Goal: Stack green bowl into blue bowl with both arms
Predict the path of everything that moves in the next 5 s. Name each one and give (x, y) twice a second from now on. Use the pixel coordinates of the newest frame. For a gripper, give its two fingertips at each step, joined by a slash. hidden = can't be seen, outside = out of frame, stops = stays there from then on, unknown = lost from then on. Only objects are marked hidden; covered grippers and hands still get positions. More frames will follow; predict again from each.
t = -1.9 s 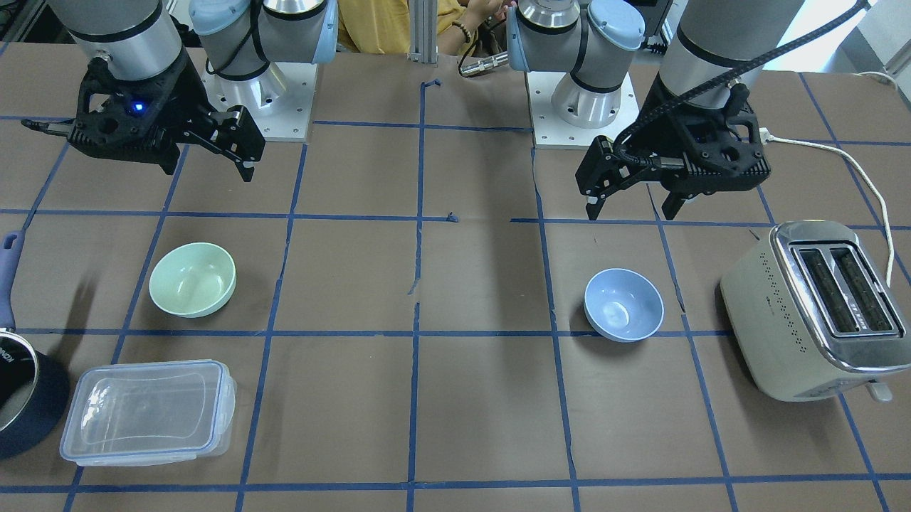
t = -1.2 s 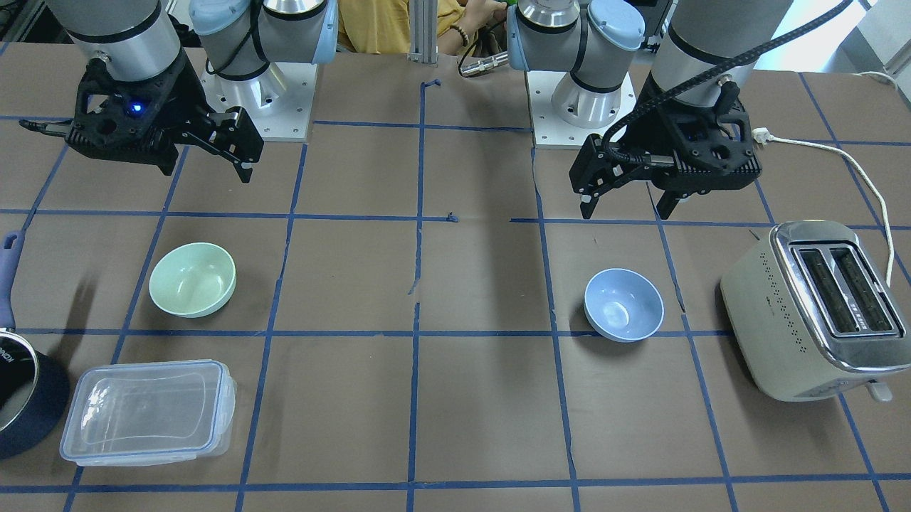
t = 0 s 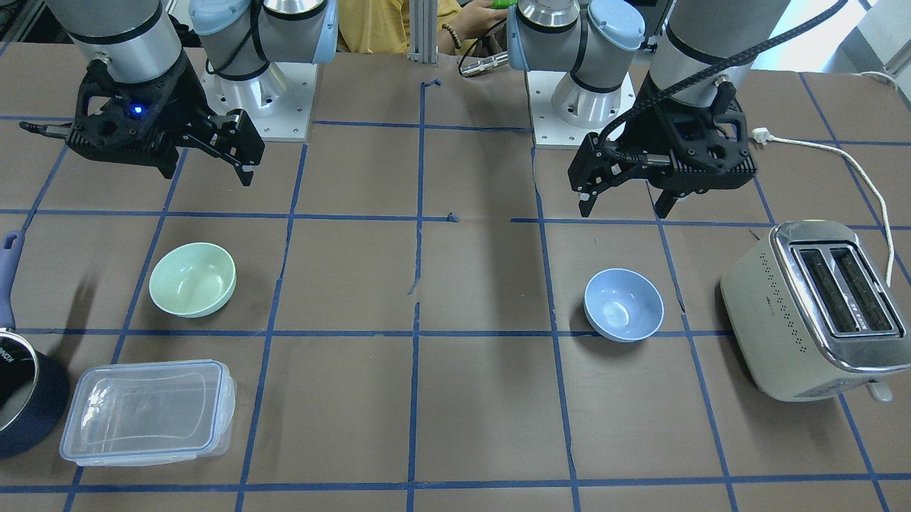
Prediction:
green bowl: (192, 280) (192, 280) (192, 280) (192, 280) (192, 280) (192, 280) (192, 280) (192, 280) (182, 277) (156, 270) (130, 263)
blue bowl: (623, 304) (623, 304) (623, 304) (623, 304) (623, 304) (623, 304) (623, 304) (600, 310) (552, 319) (496, 329) (440, 338)
robot's left gripper: (659, 209)/(588, 210) (659, 208)/(589, 209) (663, 209)/(593, 209) (693, 238)/(631, 237) (696, 271)/(643, 269) (690, 290)/(645, 289) (666, 295)/(644, 293) (640, 294)/(638, 294) (566, 317)/(564, 318) (496, 322)/(493, 323) (450, 322)/(448, 323)
robot's right gripper: (247, 182)/(176, 175) (247, 182)/(176, 174) (248, 183)/(177, 176) (244, 197)/(175, 190) (225, 243)/(159, 232) (236, 274)/(176, 267) (243, 283)/(188, 277) (247, 284)/(195, 278) (235, 286)/(210, 283) (191, 281)/(188, 281) (177, 276)/(175, 275)

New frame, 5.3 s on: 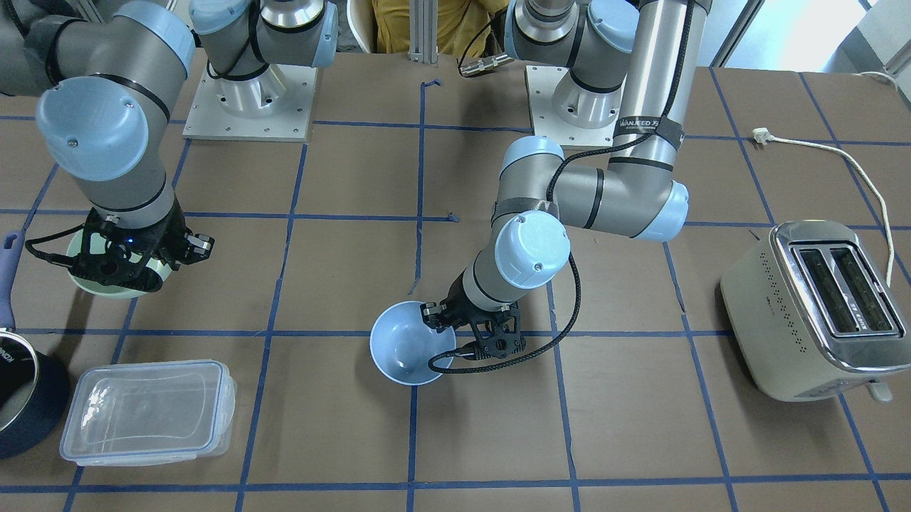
green bowl: (117, 259) (181, 269) (245, 280) (310, 296) (369, 311) (396, 327) (401, 331) (406, 334) stops
robot's left gripper: (448, 321)/(440, 322) (490, 328)/(458, 331) (573, 300)/(527, 301) (633, 244)/(575, 244) (646, 195)/(582, 194) stops
robot's right gripper: (175, 265)/(173, 265) (208, 263)/(205, 262) (286, 293)/(284, 292) (361, 322)/(359, 320) (403, 342)/(402, 340) (430, 360)/(428, 358) (435, 361)/(430, 355) (431, 364)/(405, 336) (388, 347)/(338, 306) (325, 310)/(255, 292) (262, 245)/(189, 234)

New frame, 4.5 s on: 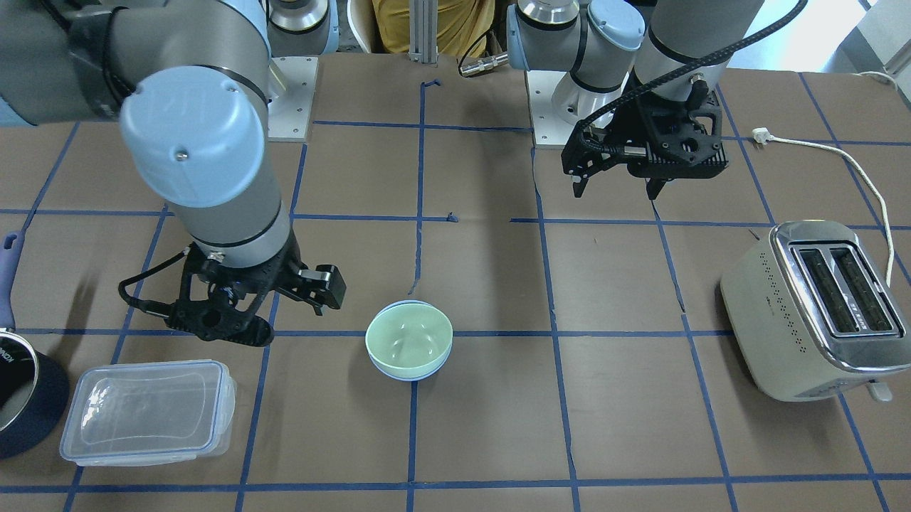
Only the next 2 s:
robot's right gripper: (321, 307)/(250, 291) (259, 241)/(186, 230) (241, 210)/(173, 196) (248, 191)/(180, 178) (251, 175)/(183, 164)

